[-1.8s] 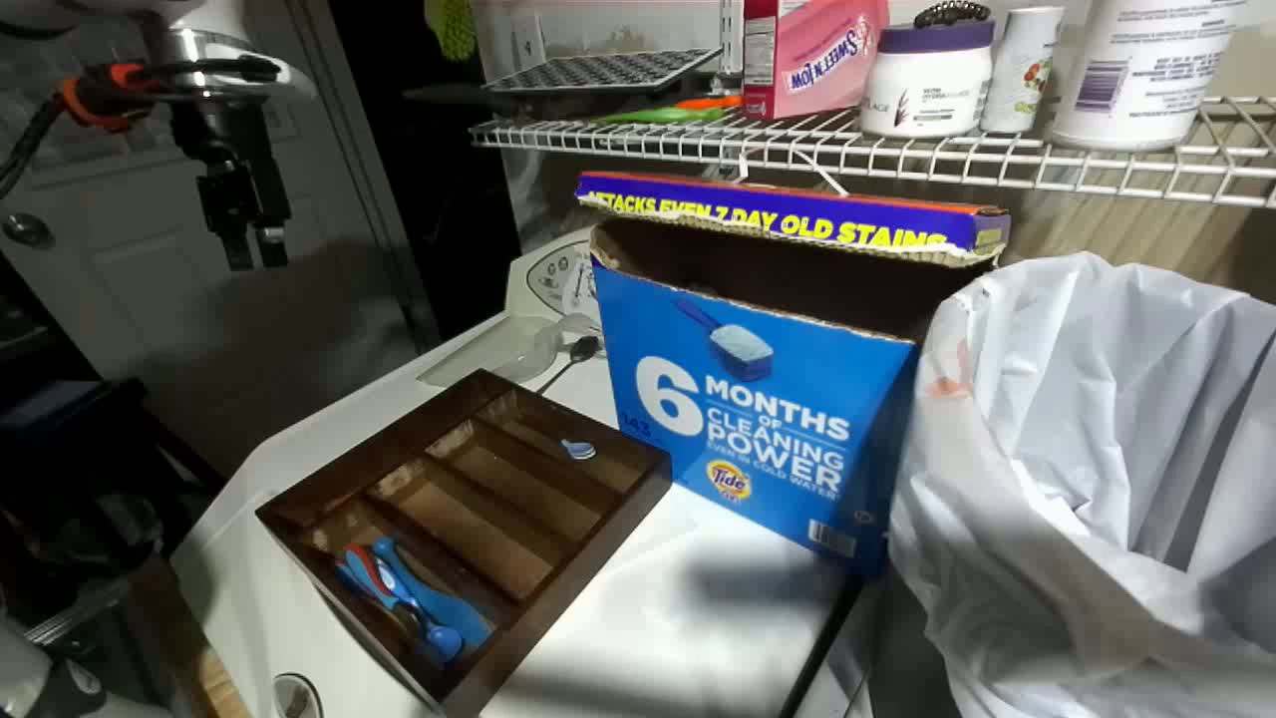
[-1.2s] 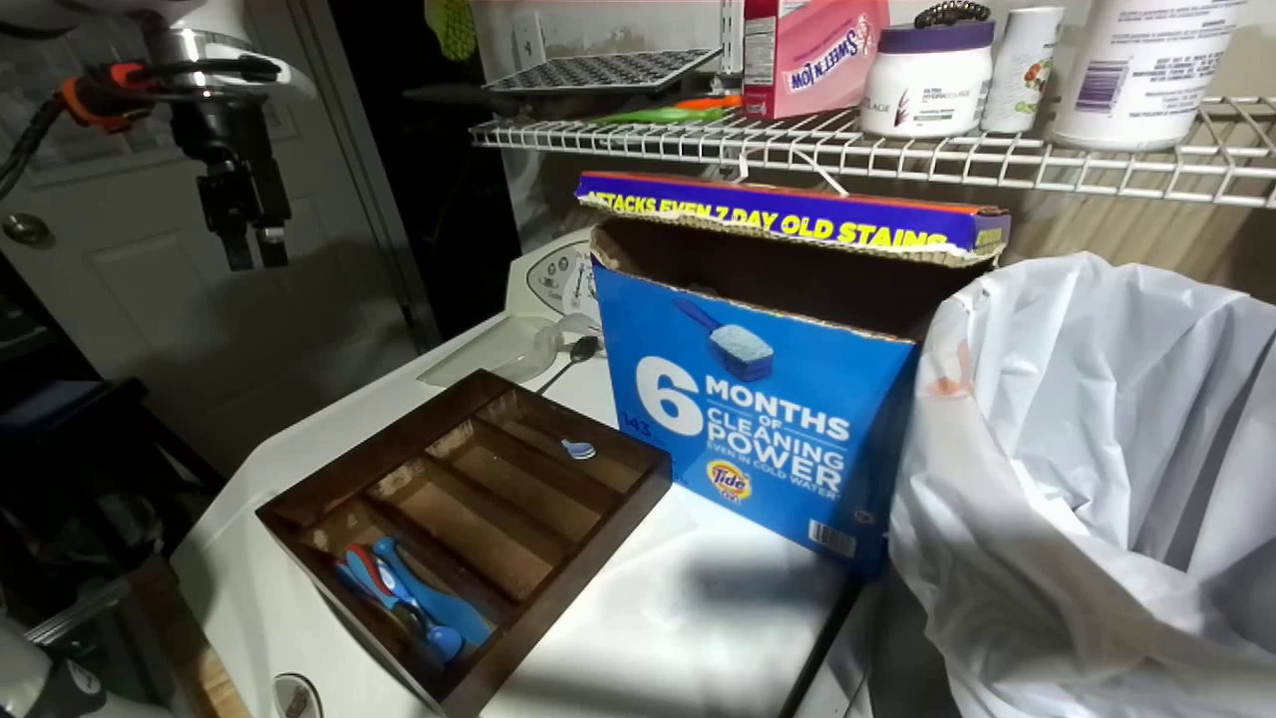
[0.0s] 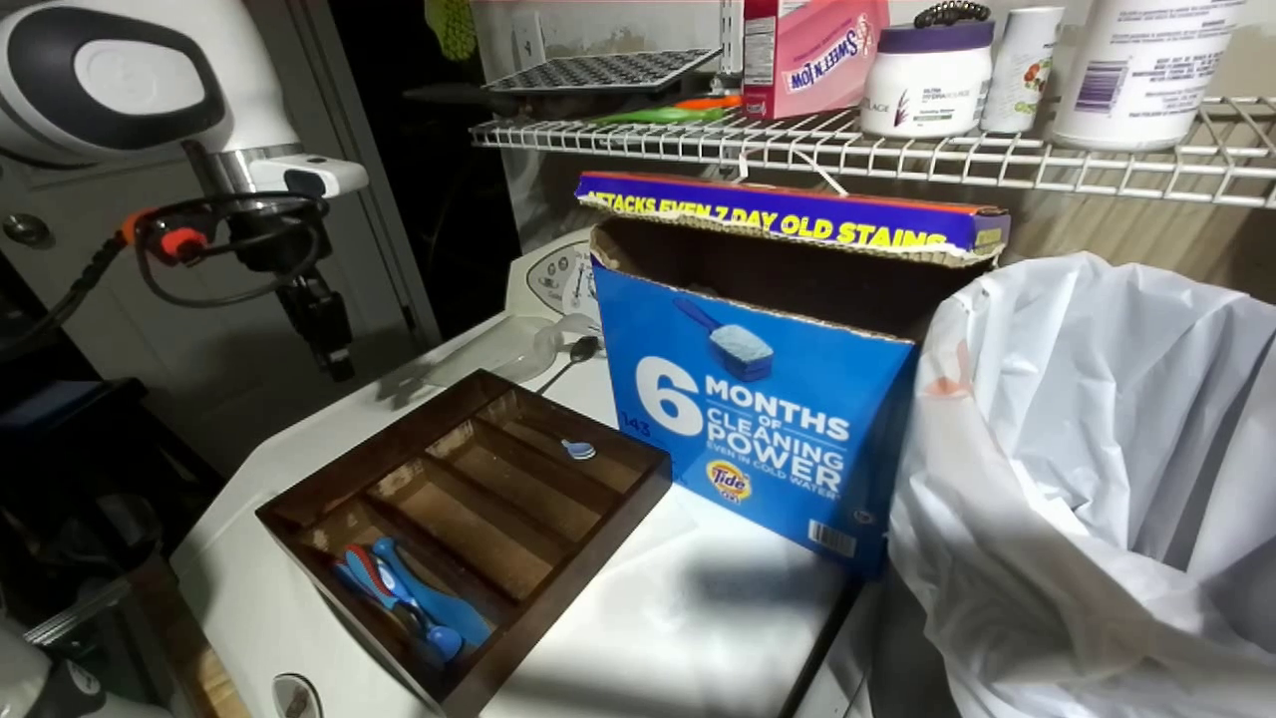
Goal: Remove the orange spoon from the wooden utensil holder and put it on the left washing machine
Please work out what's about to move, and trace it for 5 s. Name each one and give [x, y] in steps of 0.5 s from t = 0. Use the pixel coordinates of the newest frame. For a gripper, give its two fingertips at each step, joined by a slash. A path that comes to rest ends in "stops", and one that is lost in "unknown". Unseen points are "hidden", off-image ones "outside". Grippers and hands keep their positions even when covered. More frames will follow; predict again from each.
gripper: [346, 378]/[334, 369] [362, 414]/[362, 414] [375, 428]/[375, 428] [367, 459]/[366, 459] [370, 480]/[369, 480] [374, 486]/[373, 485] [378, 486]/[374, 483] [384, 487]/[373, 480] [386, 487]/[378, 482] [391, 485]/[378, 478] [390, 480]/[388, 479]

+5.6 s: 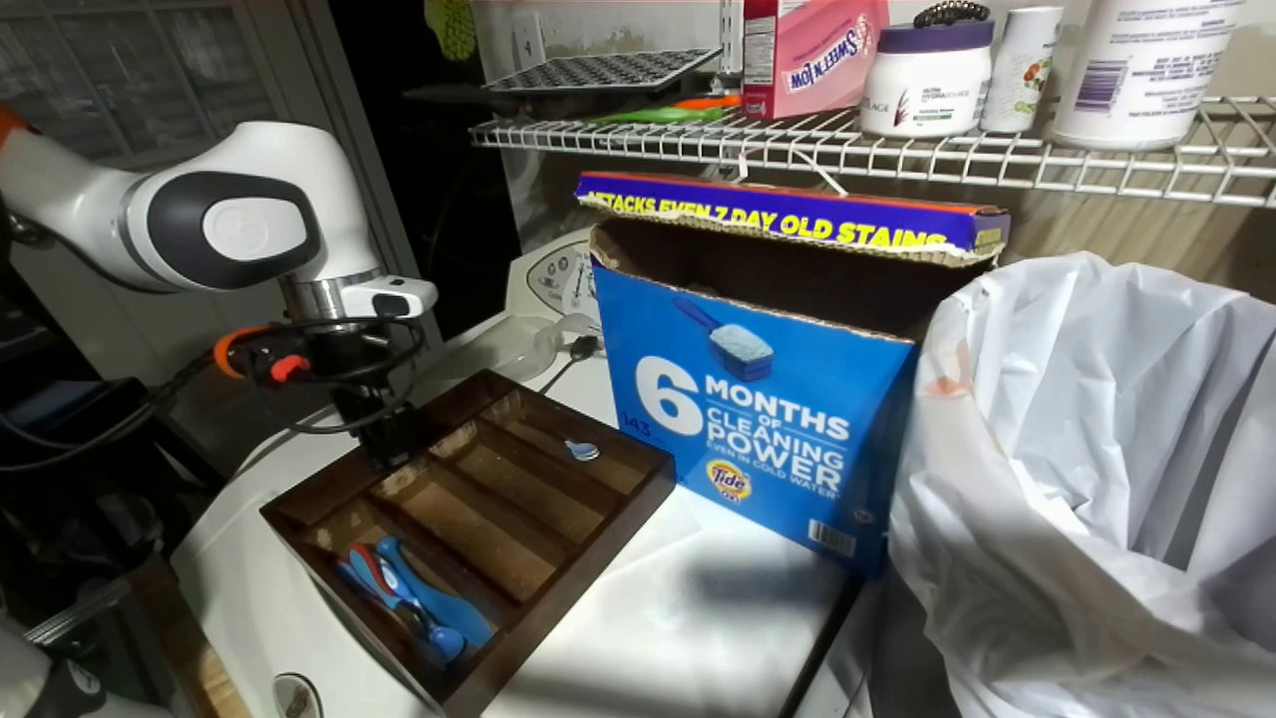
gripper: [401, 480]/[386, 472] [399, 475]/[398, 475] [404, 478]/[395, 474] [404, 477]/[397, 474] [404, 473]/[404, 473] [408, 468]/[407, 468] [406, 462]/[406, 462] [413, 460]/[408, 457] stops

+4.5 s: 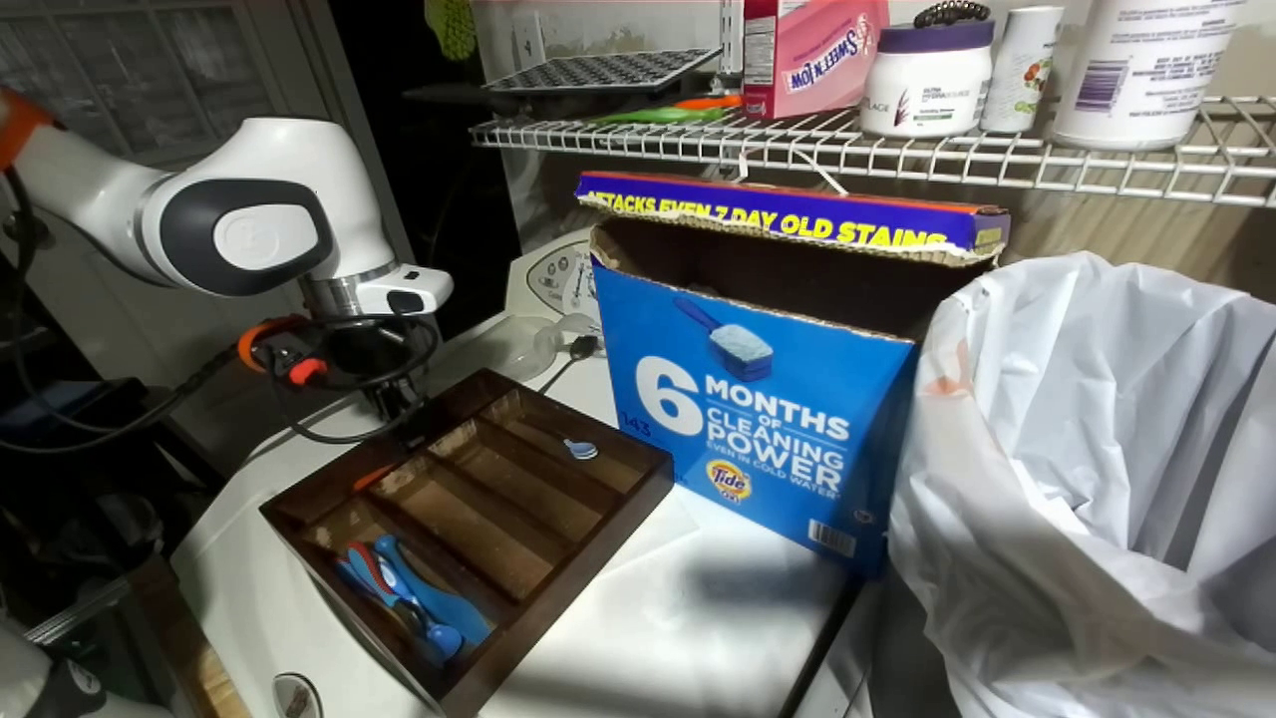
gripper: [419, 460]/[412, 455] [421, 460]/[412, 453] [420, 460]/[413, 454] [419, 461]/[413, 457] [421, 464]/[411, 456] [419, 462]/[414, 458] [421, 455]/[416, 451] [425, 432]/[420, 429] [423, 435]/[417, 431] [419, 444]/[418, 443] [420, 454]/[414, 450]

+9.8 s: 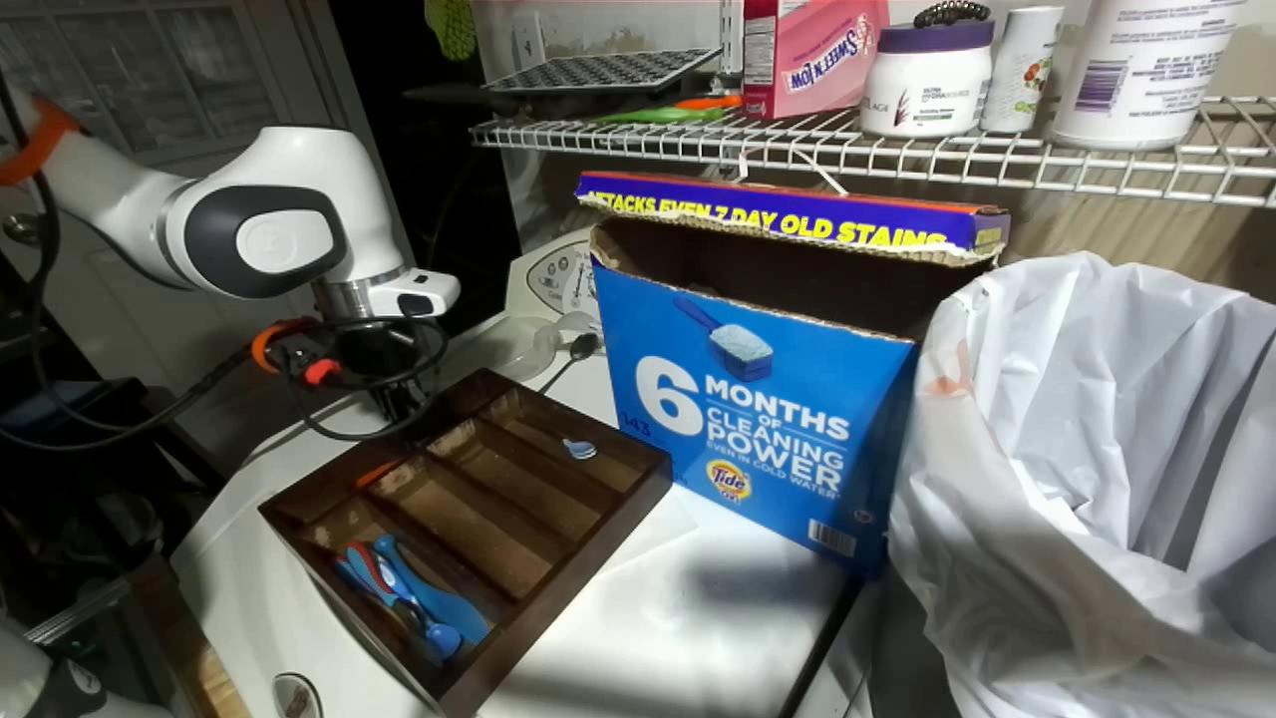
orange plastic spoon: [413, 455] [413, 455] [415, 452] [422, 441] [422, 422] [393, 385] [346, 370] [333, 379] [347, 398] [360, 417] [363, 421]
gripper: [426, 460]/[416, 454] [425, 460]/[415, 453] [422, 458]/[417, 454] [428, 445]/[423, 442] [426, 429]/[420, 426] [401, 391]/[395, 388] [352, 368]/[346, 366] [319, 386]/[313, 383] [350, 403]/[345, 400] [363, 419]/[358, 416] [369, 428]/[360, 422]

